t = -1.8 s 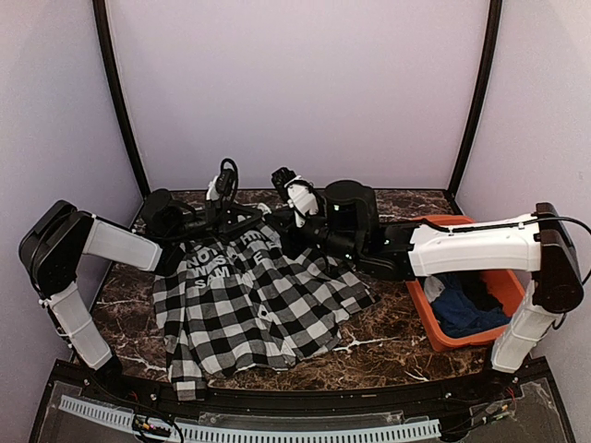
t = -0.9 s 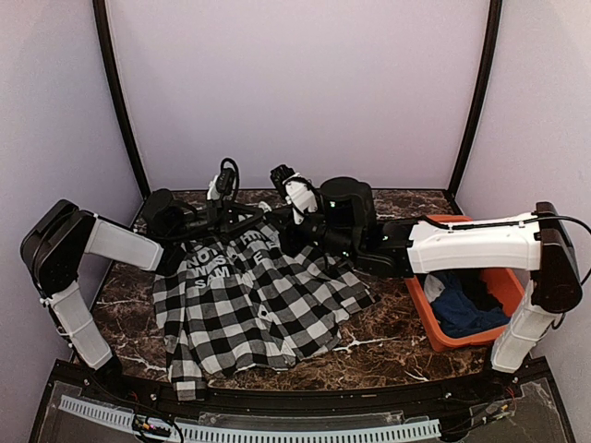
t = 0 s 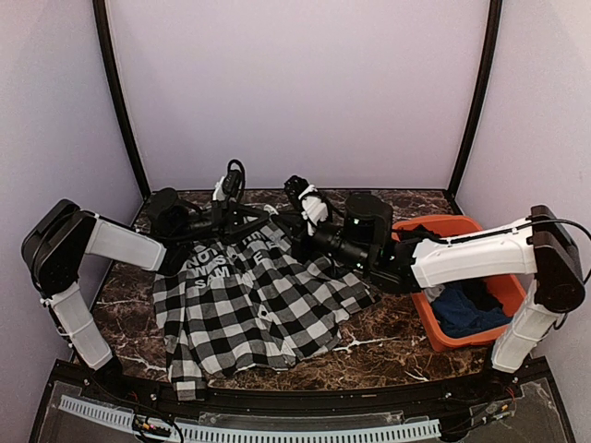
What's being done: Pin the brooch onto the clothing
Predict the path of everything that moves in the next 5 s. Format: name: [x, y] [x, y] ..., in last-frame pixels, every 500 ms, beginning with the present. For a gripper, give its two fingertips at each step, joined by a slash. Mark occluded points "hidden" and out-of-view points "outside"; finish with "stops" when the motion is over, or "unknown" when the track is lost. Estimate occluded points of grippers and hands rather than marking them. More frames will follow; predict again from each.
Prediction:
round white brooch: [271, 210] [270, 204] [264, 201] [256, 200] [263, 209] [276, 221] [279, 216] [270, 214] [267, 216] [269, 217] [272, 216]
robot's right gripper: [273, 217]/[274, 216] [270, 211]/[271, 210] [270, 211]/[271, 210] [250, 204]/[251, 203] [274, 222]/[275, 221] [278, 225]/[279, 224] [281, 220]/[282, 219] [271, 218]/[272, 217] [267, 223]/[268, 222] [271, 222]/[272, 221] [274, 220]/[275, 219]

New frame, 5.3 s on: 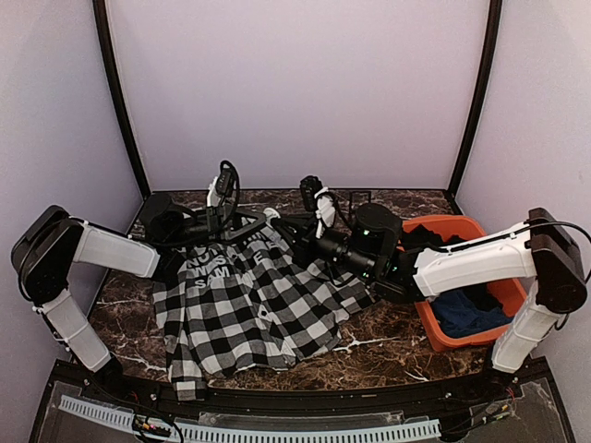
round white brooch: [272, 216] [269, 214] [265, 211] [263, 210] [268, 222] [273, 229] [274, 230] [276, 230] [277, 232] [279, 234] [281, 237]
robot's left gripper: [268, 220]/[265, 218] [267, 219]/[265, 218] [265, 217]/[263, 216] [262, 215]/[261, 215] [267, 229]/[266, 228] [269, 236]/[268, 235] [273, 238]/[269, 235] [264, 216]/[257, 215] [269, 219]/[260, 220] [277, 232]/[271, 233] [280, 233]/[277, 233]
robot's right gripper: [273, 221]/[274, 220] [270, 220]/[271, 219] [267, 218]/[268, 217] [263, 217]/[264, 216] [267, 229]/[268, 228] [263, 233]/[264, 231] [270, 233]/[271, 231] [281, 233]/[282, 232] [284, 238]/[285, 237] stops

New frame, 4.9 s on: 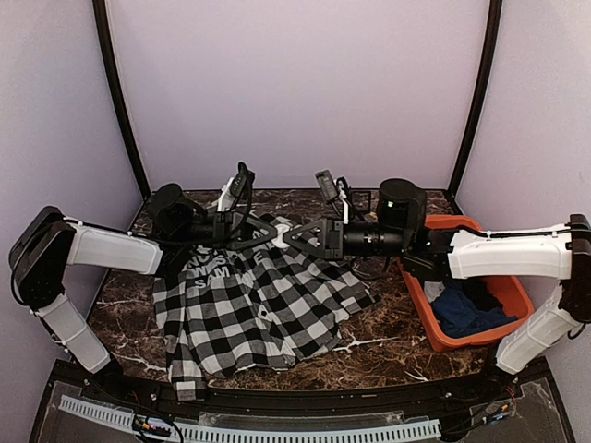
robot's right gripper: [285, 237]/[285, 237] [286, 239]/[286, 239] [285, 237]/[285, 237] [284, 241]/[285, 241] [284, 245]/[285, 245] [283, 245]/[283, 244] [285, 242]/[286, 242] [284, 242]/[284, 242] [283, 237]/[283, 237] [282, 238]/[283, 239] [280, 223]/[281, 223]

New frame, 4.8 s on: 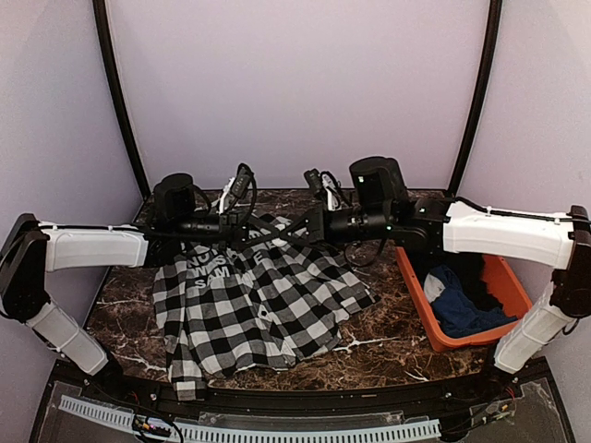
round white brooch: [280, 236] [287, 217] [292, 218] [289, 223] [285, 232] [284, 234] [284, 236] [284, 240] stops
robot's right gripper: [281, 234]/[282, 235] [286, 218]/[287, 218] [294, 213]/[295, 213] [290, 227]/[290, 227] [287, 236]/[287, 236] [285, 235]/[285, 235] [281, 235]/[284, 234] [275, 232]/[281, 233] [278, 232]/[285, 238] [280, 242]/[288, 248] [281, 241]/[287, 244]

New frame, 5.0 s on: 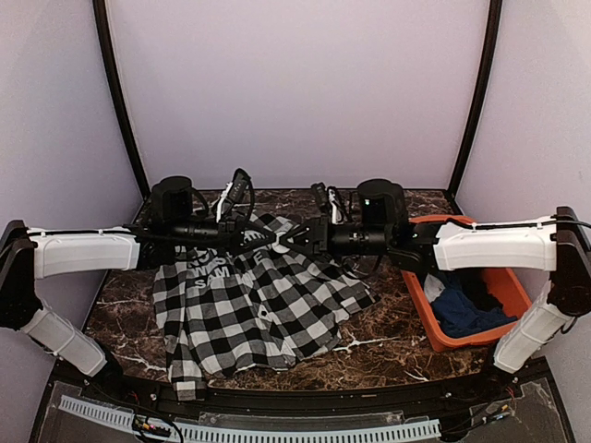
robot's right gripper: [281, 241]/[287, 244] [280, 241]/[286, 243] [278, 238]/[284, 238] [277, 240]/[284, 239] [277, 242]/[287, 241] [286, 237]/[296, 237] [283, 239]/[292, 239] [291, 247]/[296, 244] [291, 245]/[297, 243] [285, 241]/[289, 239] [285, 237]/[286, 236]

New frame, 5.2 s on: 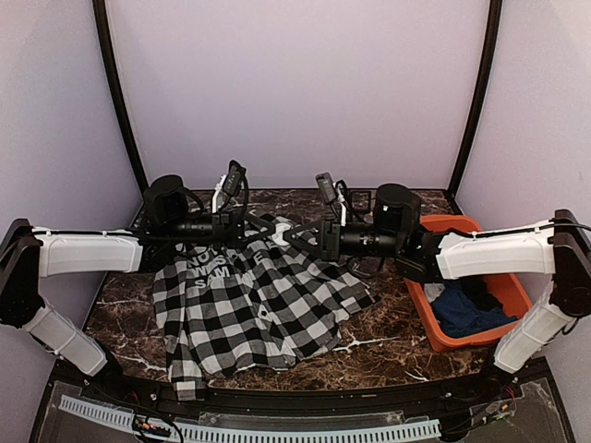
round white brooch: [282, 234] [285, 232] [290, 229] [286, 214] [304, 220] [322, 225] [305, 211] [300, 217] [295, 222] [299, 231] [303, 234]
robot's left gripper: [275, 230]/[275, 230] [274, 228]/[273, 231] [253, 211]/[257, 217] [199, 182]/[224, 185] [164, 214]/[198, 219] [154, 226]/[186, 226] [151, 225]/[184, 222] [158, 225]/[189, 224] [180, 210]/[209, 208] [188, 241]/[217, 248] [195, 246]/[224, 252]
robot's right gripper: [284, 235]/[285, 235] [289, 228]/[289, 227] [292, 229]/[292, 229] [288, 216]/[289, 215] [299, 225]/[301, 225] [323, 226]/[325, 226] [304, 214]/[305, 214] [305, 219]/[306, 219] [290, 224]/[292, 224] [300, 231]/[301, 231] [302, 235]/[303, 235]

